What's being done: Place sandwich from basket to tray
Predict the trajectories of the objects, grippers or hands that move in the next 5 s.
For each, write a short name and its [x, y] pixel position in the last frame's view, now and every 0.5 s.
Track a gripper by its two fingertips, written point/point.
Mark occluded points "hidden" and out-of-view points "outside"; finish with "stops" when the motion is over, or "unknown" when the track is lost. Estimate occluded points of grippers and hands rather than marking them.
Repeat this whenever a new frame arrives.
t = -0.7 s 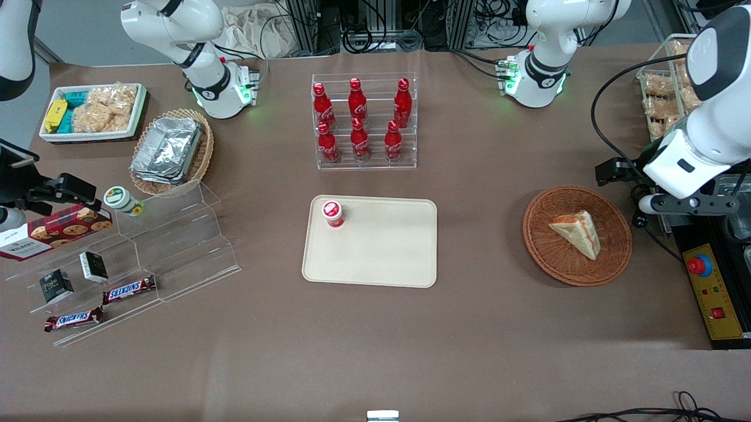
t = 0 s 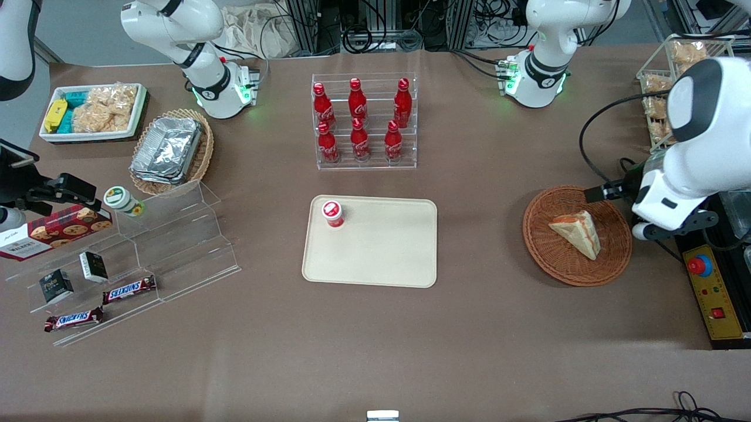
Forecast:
wrapped triangular sandwich: [577, 232] [577, 232] [577, 232] [579, 231] [584, 228] [588, 225] hidden hidden hidden hidden [414, 258]
right gripper: [634, 220]/[651, 223] [613, 224]/[630, 223] [593, 228]/[609, 223] [578, 231]/[593, 223] [582, 231]/[596, 222] [570, 231]/[584, 223] [505, 233]/[519, 230] [440, 246]/[454, 246] [406, 259]/[422, 259] [411, 256]/[429, 256] [424, 251]/[445, 251]

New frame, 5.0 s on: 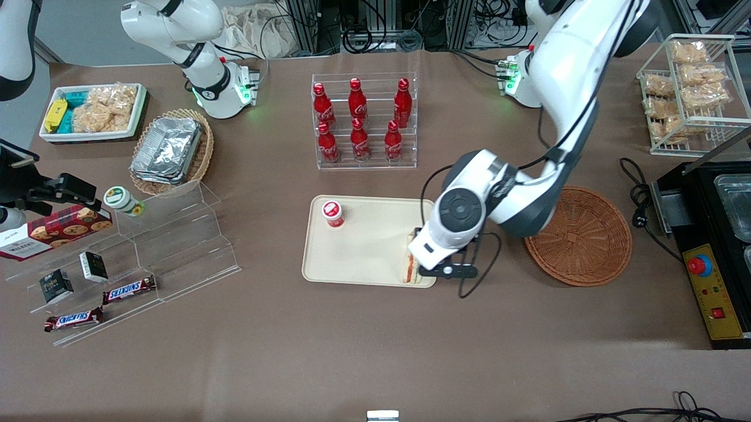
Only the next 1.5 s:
right gripper: [422, 251]/[444, 251] [499, 239]/[520, 239] [576, 228]/[596, 228] [634, 219]/[652, 219]

